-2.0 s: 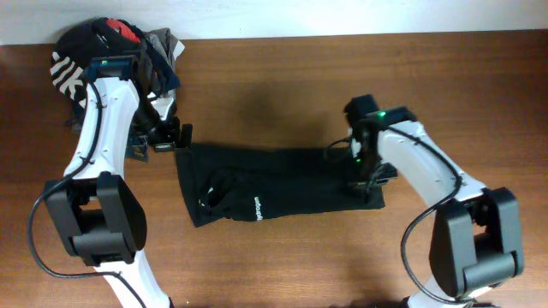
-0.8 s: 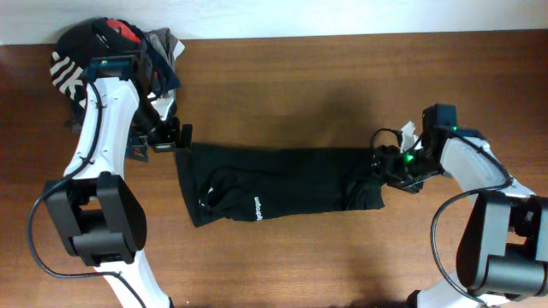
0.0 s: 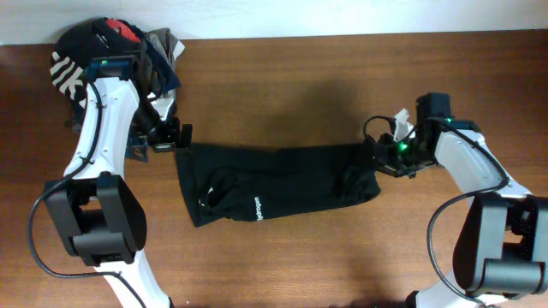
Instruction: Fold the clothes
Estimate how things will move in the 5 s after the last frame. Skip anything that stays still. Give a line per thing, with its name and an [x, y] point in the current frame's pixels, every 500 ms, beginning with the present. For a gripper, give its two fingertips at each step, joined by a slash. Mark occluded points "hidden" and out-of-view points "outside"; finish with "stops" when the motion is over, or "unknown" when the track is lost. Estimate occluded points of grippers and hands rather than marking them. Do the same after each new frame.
black garment with white lettering: [273, 181] [273, 181] [273, 181] [273, 181] [273, 181] [273, 181] [273, 181] [273, 181] [275, 182] [286, 183] [290, 184]
robot's right gripper: [364, 162]/[371, 166] [357, 169]/[366, 172] [323, 173]/[342, 173] [355, 160]/[356, 160] [328, 177]/[329, 177] [361, 147]/[385, 153] [384, 174]/[411, 186] [371, 175]/[392, 185] [355, 182]/[365, 186] [366, 191]/[367, 191] [388, 187]/[389, 187]

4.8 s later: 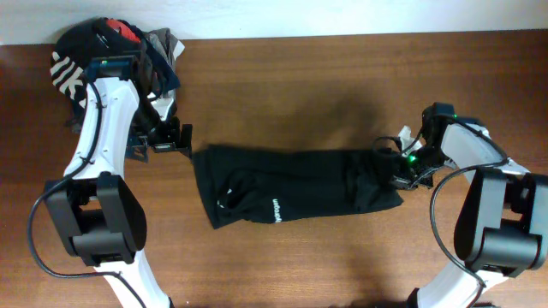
black garment with white lettering: [292, 184] [286, 184] [281, 184] [275, 184] [270, 185] stops
robot's left gripper: [150, 160]/[191, 156] [152, 164]/[192, 160] [153, 168]/[193, 164] stops
robot's right gripper: [385, 187]/[385, 187] [374, 186]/[375, 186] [350, 187]/[351, 187] [345, 178]/[346, 178] [309, 183]/[316, 181] [292, 178]/[321, 171] [300, 150]/[300, 150] [290, 159]/[290, 159] [309, 142]/[311, 142] [294, 193]/[296, 193] [305, 217]/[305, 217]

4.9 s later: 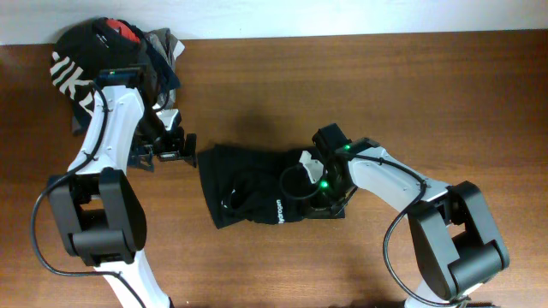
robot's left gripper: [155, 169]/[195, 165] [155, 169]/[195, 164] [156, 168]/[195, 163] [162, 163]/[200, 157] [181, 168]/[215, 161] [171, 159]/[209, 150] [165, 191]/[205, 183] [186, 193]/[219, 183] [192, 194]/[223, 183] [208, 192]/[234, 179] [221, 196]/[246, 185]
robot's right gripper: [301, 215]/[302, 215] [319, 161]/[325, 162] [311, 166]/[318, 166] [338, 139]/[348, 140] [367, 157]/[382, 157] [374, 180]/[390, 180] [367, 191]/[382, 191] stops

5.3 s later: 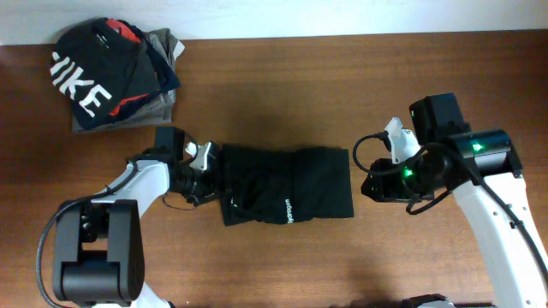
black garment with white lettering: [283, 185] [289, 185] [256, 191] [230, 192] [230, 192] [232, 192] [237, 191] [241, 191] [240, 191] [233, 192] [211, 191]
robot's left gripper: [222, 195]/[244, 185] [231, 197]/[231, 197] [197, 202]/[197, 202] [145, 204]/[181, 188] [155, 203]/[189, 190] [165, 198]/[195, 186] [174, 196]/[201, 188] [183, 195]/[204, 189] [190, 194]/[193, 194] [175, 194]/[176, 194] [150, 170]/[151, 170]

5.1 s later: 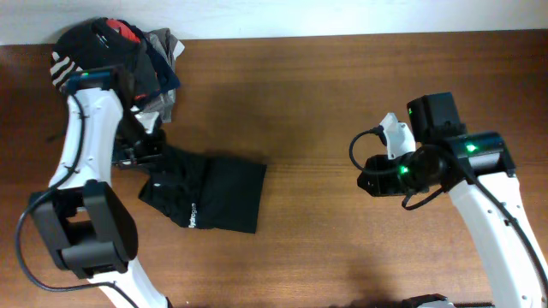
black garment with white lettering: [206, 191] [220, 195] [231, 197] [238, 199] [243, 200] [246, 200] [246, 198] [245, 196] stops
robot's left gripper: [156, 172]/[157, 172] [192, 179]/[193, 179] [216, 185]/[217, 185] [221, 186]/[222, 186] [226, 188]/[227, 188] [244, 187]/[245, 187] [251, 187]/[258, 188] [257, 184]/[263, 185] [210, 165]/[232, 163] [175, 164]/[216, 157] [173, 164]/[215, 157]
robot's right gripper: [360, 182]/[375, 182] [348, 194]/[362, 194] [341, 188]/[354, 189] [310, 187]/[310, 187] [277, 200]/[277, 200] [273, 202]/[273, 202] [273, 202]/[273, 202] [286, 200]/[287, 200] [279, 176]/[305, 176] [254, 198]/[277, 193] [266, 197]/[267, 197]

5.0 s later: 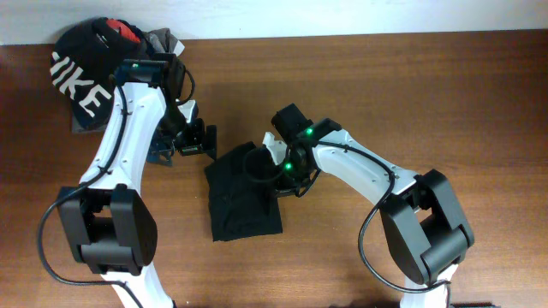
black garment with white lettering: [244, 193] [255, 199] [276, 206] [280, 208] stops
robot's left gripper: [173, 164]/[215, 157] [172, 163]/[213, 157] [172, 162]/[213, 155] [172, 163]/[213, 157] [169, 163]/[211, 158] [159, 164]/[201, 157] [159, 163]/[201, 156] [161, 170]/[202, 163] [163, 170]/[204, 163] [185, 167]/[222, 162] [213, 185]/[241, 181]
robot's right gripper: [266, 197]/[267, 197] [284, 209]/[284, 209] [307, 217]/[307, 217] [324, 224]/[337, 222] [279, 188]/[281, 187] [254, 201]/[260, 198] [262, 186]/[269, 186] [276, 204]/[276, 204] [290, 240]/[292, 241] [300, 215]/[312, 216] [326, 186]/[366, 179]

